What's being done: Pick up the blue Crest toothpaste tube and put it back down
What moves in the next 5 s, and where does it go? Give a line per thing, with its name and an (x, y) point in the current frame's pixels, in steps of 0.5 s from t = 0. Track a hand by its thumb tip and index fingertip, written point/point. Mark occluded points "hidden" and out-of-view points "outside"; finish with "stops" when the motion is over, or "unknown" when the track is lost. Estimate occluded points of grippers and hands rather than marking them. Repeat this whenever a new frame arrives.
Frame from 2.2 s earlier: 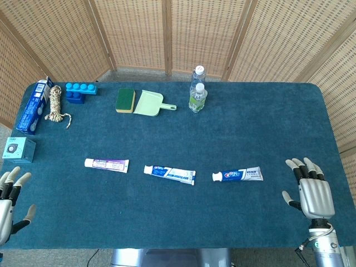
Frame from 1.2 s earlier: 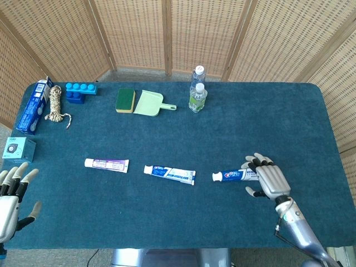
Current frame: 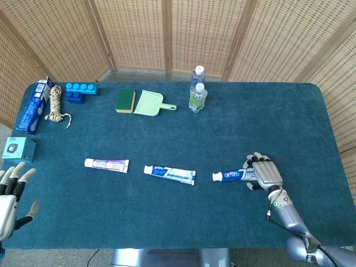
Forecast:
blue Crest toothpaste tube: (238, 175) (234, 176) (231, 174) (229, 173) (226, 174) (228, 176) (228, 174) (225, 178) (216, 184) (207, 187) (201, 186)
left robot hand: (37, 202)/(34, 170) (32, 203)/(28, 171) (28, 205)/(23, 172) (28, 206)/(22, 174) (30, 205)/(25, 172) (38, 202)/(35, 169) (54, 198)/(56, 167) (84, 190)/(92, 162) (113, 185)/(125, 162) (133, 185)/(148, 164) (141, 186)/(156, 166)
right robot hand: (248, 184)/(244, 167) (244, 183)/(241, 169) (239, 181)/(238, 170) (236, 181)/(237, 170) (233, 180)/(233, 170) (235, 180)/(234, 171) (236, 178)/(234, 169) (234, 183)/(232, 173) (227, 189)/(224, 177) (219, 191)/(216, 180) (212, 190)/(209, 181)

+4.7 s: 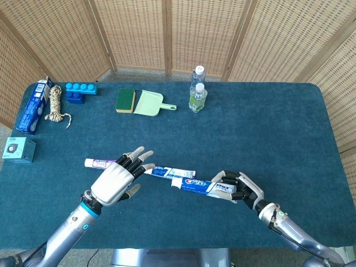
blue Crest toothpaste tube: (204, 187) (200, 186) (196, 186) (193, 187) (189, 188) (188, 188) stops
left robot hand: (139, 185)/(154, 165) (142, 186)/(157, 167) (146, 187)/(161, 168) (150, 187)/(166, 169) (153, 187)/(167, 170) (153, 188)/(167, 171) (152, 188)/(166, 171) (152, 189)/(165, 171) (153, 189)/(166, 171) stops
right robot hand: (215, 191)/(212, 181) (210, 190)/(207, 180) (207, 189)/(204, 180) (204, 190)/(200, 181) (201, 191)/(197, 182) (200, 191)/(196, 181) (199, 190)/(196, 181) (199, 190)/(196, 181) stops

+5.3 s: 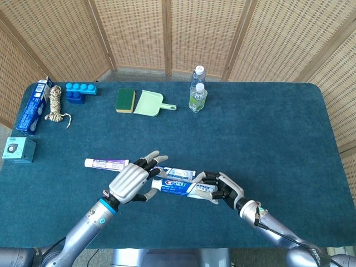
left robot hand: (156, 189)/(166, 175) (156, 187)/(165, 176) (156, 187)/(165, 175) (151, 181)/(164, 176) (149, 182)/(162, 174) (150, 184)/(163, 170) (152, 185)/(165, 169) (153, 185)/(165, 172) (151, 182)/(164, 172) (149, 179)/(162, 172) (148, 176)/(162, 171)

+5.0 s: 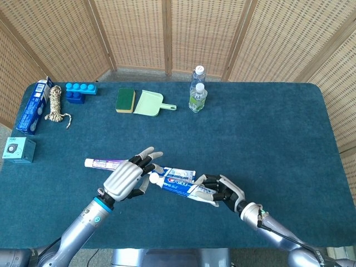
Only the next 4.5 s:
blue Crest toothpaste tube: (186, 189) (186, 191) (202, 174) (217, 167) (228, 171) (230, 168) (226, 171) stops
left robot hand: (148, 176)/(162, 171) (149, 177)/(164, 164) (130, 169)/(144, 145) (82, 165)/(92, 139) (57, 170)/(62, 142) (45, 172)/(49, 145) (42, 174)/(46, 146) (38, 186)/(42, 159) (32, 200)/(37, 175) (30, 206)/(34, 182)
right robot hand: (196, 193)/(194, 184) (196, 195)/(194, 186) (211, 178)/(210, 171) (226, 171)/(226, 163) (233, 175)/(234, 166) (236, 171)/(240, 161) (243, 168)/(244, 153) (256, 173)/(258, 154) (271, 184)/(272, 166) (276, 192)/(278, 174)

